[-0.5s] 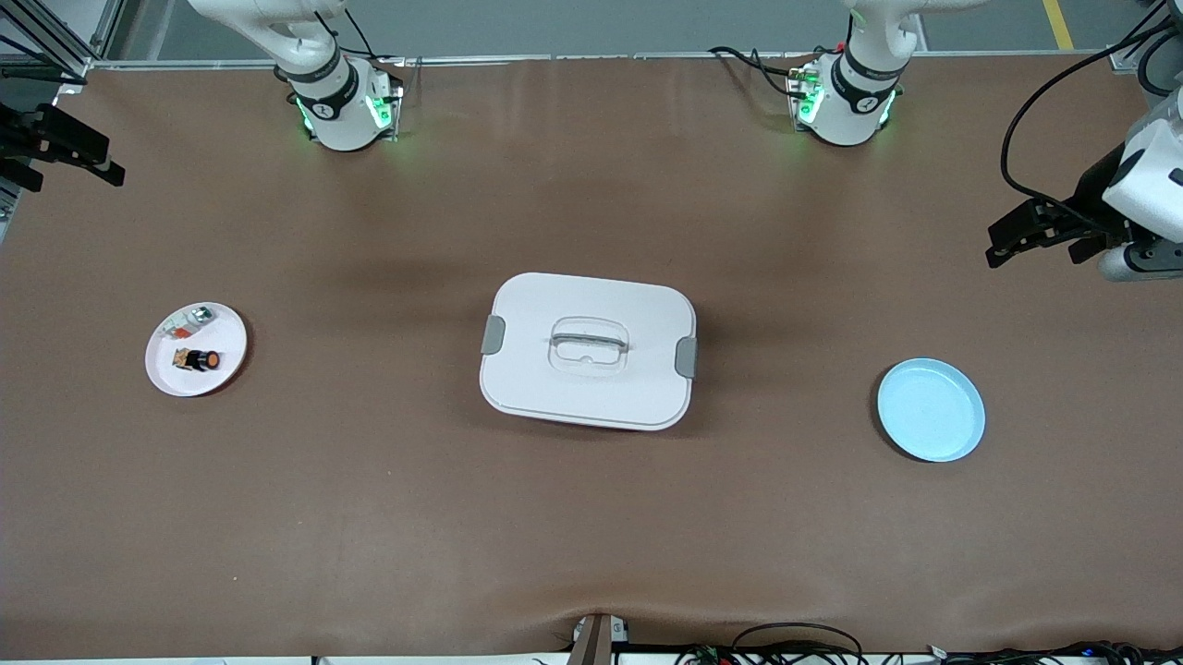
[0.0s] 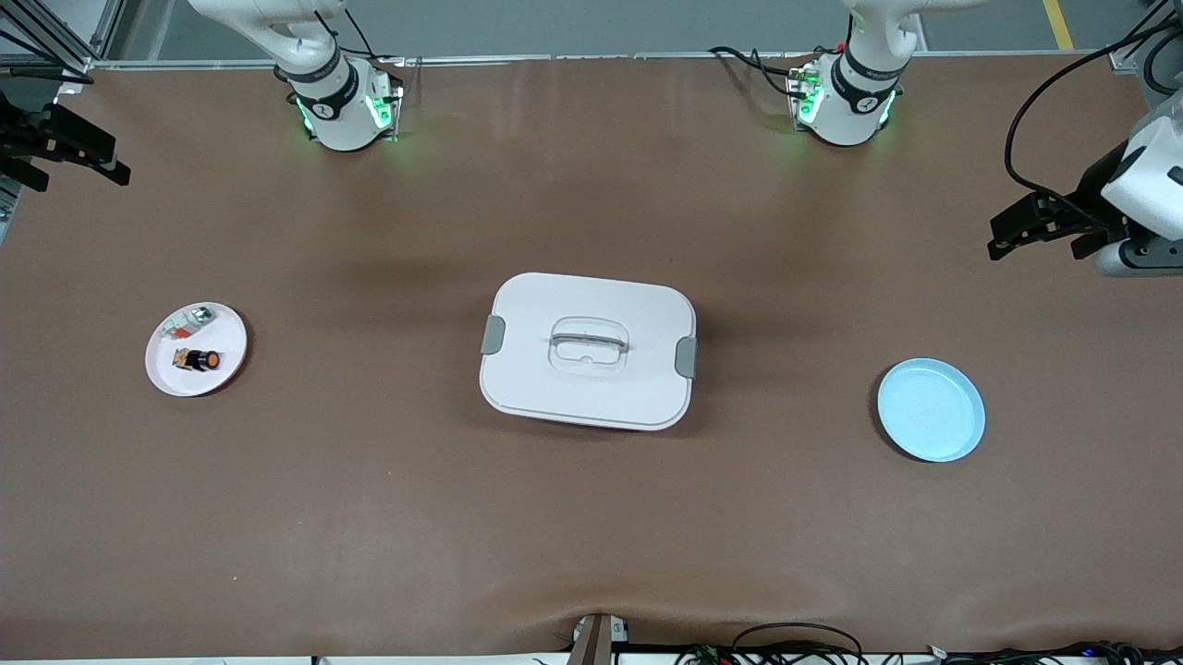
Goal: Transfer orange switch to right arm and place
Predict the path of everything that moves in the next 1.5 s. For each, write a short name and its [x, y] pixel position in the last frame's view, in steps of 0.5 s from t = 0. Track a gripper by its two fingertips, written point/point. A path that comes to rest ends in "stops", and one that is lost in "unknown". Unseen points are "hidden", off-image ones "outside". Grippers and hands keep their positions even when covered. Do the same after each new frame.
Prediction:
robot's right gripper: [55, 184]/[130, 178] [37, 186]/[117, 183] stops

